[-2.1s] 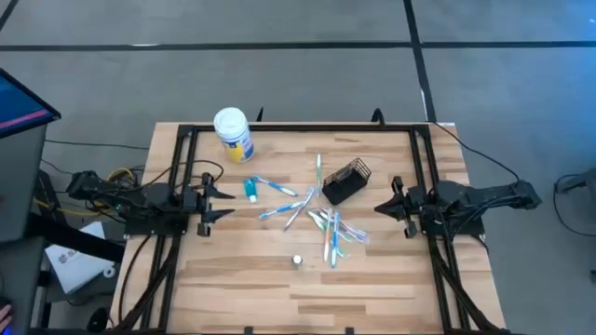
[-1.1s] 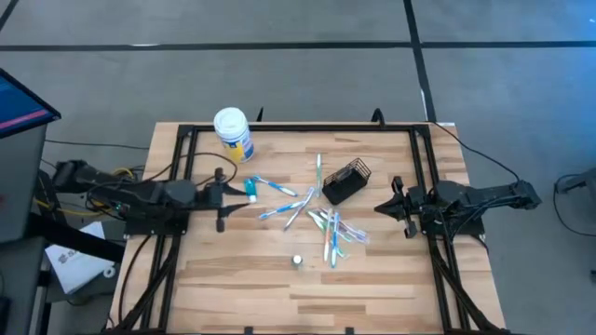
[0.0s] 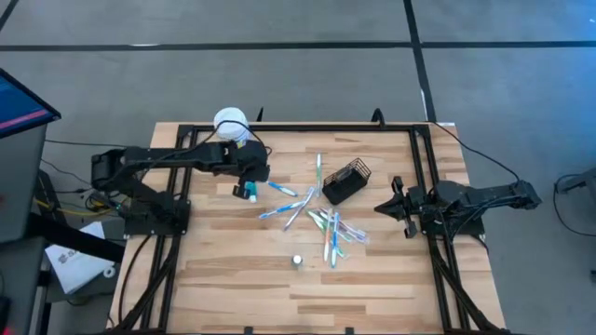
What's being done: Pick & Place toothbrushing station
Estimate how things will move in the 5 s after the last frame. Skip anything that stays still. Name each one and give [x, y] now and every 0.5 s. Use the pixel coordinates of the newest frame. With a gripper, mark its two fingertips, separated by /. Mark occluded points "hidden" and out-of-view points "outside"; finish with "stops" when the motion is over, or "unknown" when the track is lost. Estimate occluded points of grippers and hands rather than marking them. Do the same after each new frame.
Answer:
robot's left gripper: [259, 173]/[259, 173] [260, 175]/[260, 178] [260, 177]/[258, 184] [264, 174]/[261, 182] [262, 176]/[259, 184] [258, 172]/[256, 180] [256, 174]/[254, 182] [252, 176]/[249, 184] [250, 179]/[249, 182] [250, 176]/[249, 179] [254, 175]/[253, 176]
robot's right gripper: [375, 209]/[375, 209] [375, 209]/[375, 209] [375, 209]/[375, 209] [375, 209]/[375, 209] [374, 209]/[374, 209] [374, 209]/[374, 209] [374, 209]/[374, 209] [374, 209]/[374, 209] [374, 209]/[374, 209] [374, 201]/[374, 201] [365, 197]/[365, 197]

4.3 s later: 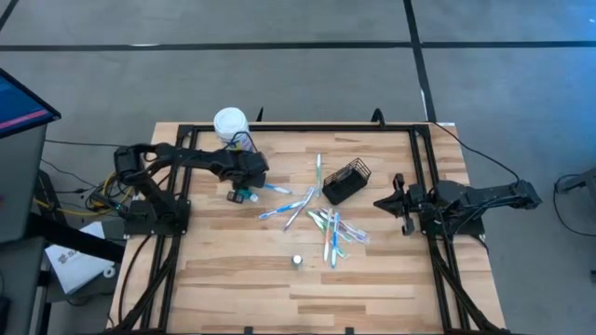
blue and white toothbrush: [269, 186] [275, 187] [280, 189] [285, 196] [289, 205] [292, 212] [292, 216] [285, 226] stops
robot's left gripper: [247, 178]/[246, 180] [252, 174]/[252, 175] [254, 174]/[254, 175] [259, 176]/[258, 176] [273, 185]/[273, 185] [275, 192]/[274, 192] stops
robot's right gripper: [374, 203]/[374, 203] [371, 198]/[371, 198] [349, 193]/[349, 193] [331, 186]/[331, 186] [317, 194]/[317, 194] [297, 203]/[296, 198] [287, 209]/[284, 202] [283, 209]/[281, 204] stops

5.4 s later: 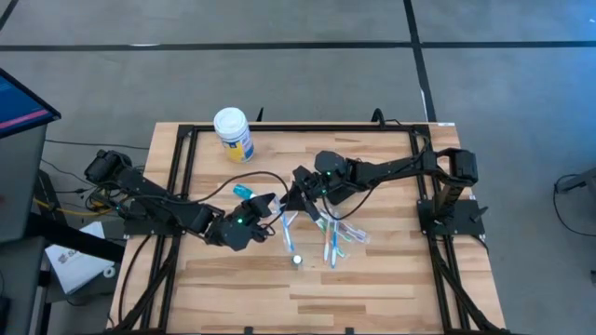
blue and white toothbrush: [285, 225] [285, 224] [283, 220] [281, 215] [279, 211] [285, 201] [303, 180] [326, 160] [349, 148] [359, 147] [360, 149]
robot's left gripper: [274, 193]/[274, 194] [274, 193]/[274, 193] [274, 193]/[274, 193] [274, 194]/[274, 194] [272, 189]/[271, 189] [264, 179]/[264, 180] [268, 185]/[269, 187] [274, 183]/[275, 184] [279, 185]/[279, 186] stops
robot's right gripper: [280, 208]/[279, 203] [280, 206]/[279, 201] [280, 205]/[280, 205] [280, 206]/[280, 206] [280, 206]/[280, 206] [287, 193]/[287, 193] [304, 173]/[304, 173] [329, 155]/[329, 155] [356, 143]/[356, 143] [366, 142]/[366, 142] [362, 144]/[362, 144]

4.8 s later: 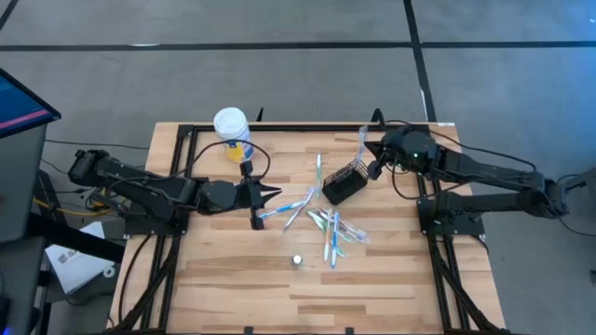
blue and white toothbrush: [360, 148] [359, 150] [359, 155] [357, 160] stops
robot's left gripper: [281, 189]/[281, 190] [281, 189]/[281, 190] [279, 192]/[279, 193] [280, 191]/[280, 193] [280, 191]/[280, 192] [280, 191]/[280, 192] [280, 191]/[280, 192] [279, 192]/[279, 193] [266, 200]/[266, 202] [254, 205]/[255, 212] [252, 209]/[254, 219]
robot's right gripper: [364, 143]/[364, 143] [363, 145]/[363, 145] [364, 150]/[364, 150] [362, 157]/[362, 157] [362, 158]/[362, 158] [360, 159]/[364, 154] [366, 158]/[371, 153] [366, 168]/[370, 163] [359, 184]/[361, 177] [350, 190]/[352, 184] [346, 191]/[348, 184]

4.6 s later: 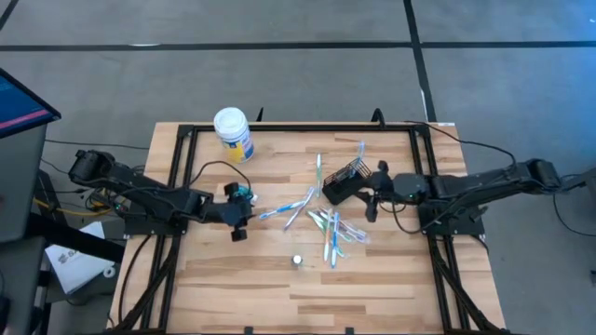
blue and white toothbrush: [281, 209] [281, 209] [281, 209] [281, 209] [281, 208] [281, 207] [280, 203] [280, 200] [290, 199] [300, 198] [308, 197]
robot's left gripper: [254, 207]/[255, 215] [252, 209]/[253, 219] [254, 211]/[256, 220] [256, 210]/[257, 217] [257, 214]/[257, 214] [258, 212]/[258, 212] [262, 206]/[262, 206] [271, 192]/[271, 192] [285, 189]/[285, 189] [299, 191]/[299, 191] [299, 192]/[299, 192]
robot's right gripper: [348, 191]/[350, 184] [346, 191]/[348, 184] [346, 191]/[348, 184] [346, 191]/[348, 184] [346, 191]/[348, 184] [346, 191]/[348, 184] [344, 190]/[346, 183] [343, 190]/[345, 183] [340, 192]/[342, 185] [325, 197]/[325, 189] [311, 198]/[311, 190]

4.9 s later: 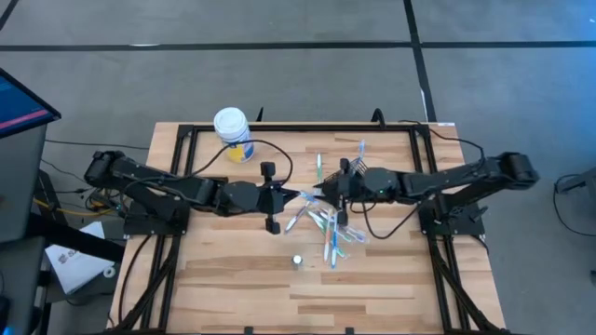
blue and white toothbrush: [308, 197] [308, 198] [307, 199] [306, 200] [304, 201] [304, 200] [304, 198] [305, 195] [318, 185] [339, 172] [356, 163]
robot's left gripper: [299, 192]/[299, 192] [299, 192]/[299, 192] [298, 192]/[298, 192] [298, 191]/[298, 191] [298, 191]/[298, 191] [298, 192]/[298, 192] [298, 191]/[298, 192] [295, 184]/[296, 187] [289, 185]/[289, 189] stops
robot's right gripper: [313, 196]/[314, 188] [310, 202]/[310, 194] [309, 203]/[309, 195] [306, 198]/[306, 189] [299, 201]/[299, 193] [297, 201]/[297, 194] [297, 198]/[297, 197] [297, 196]/[297, 196] [310, 178]/[310, 178] [333, 163]/[333, 162] [354, 155]/[354, 155]

